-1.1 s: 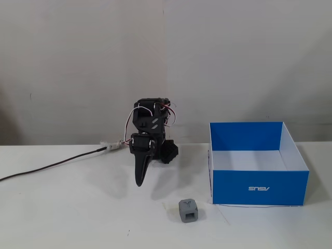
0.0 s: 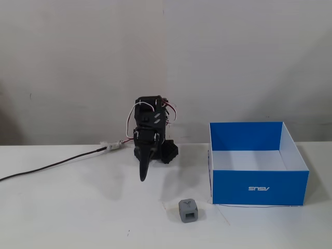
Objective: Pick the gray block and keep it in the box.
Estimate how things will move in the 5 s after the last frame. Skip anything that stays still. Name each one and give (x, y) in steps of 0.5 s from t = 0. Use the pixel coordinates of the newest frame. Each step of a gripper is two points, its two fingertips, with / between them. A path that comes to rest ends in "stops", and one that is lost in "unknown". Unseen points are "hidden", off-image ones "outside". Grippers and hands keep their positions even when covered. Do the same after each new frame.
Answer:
gray block: (188, 211) (188, 211) (188, 211) (188, 211) (188, 209) (182, 188) (193, 153) (220, 118) (227, 154) stops
gripper: (148, 181)/(148, 181) (161, 152)/(160, 149) (173, 168)/(177, 173) (181, 189)/(190, 208) (185, 209)/(193, 229) (179, 202)/(181, 210) (189, 148)/(193, 150) (221, 122)/(230, 120) (223, 130)/(229, 130) (166, 161)/(166, 161) (142, 172)/(142, 172)

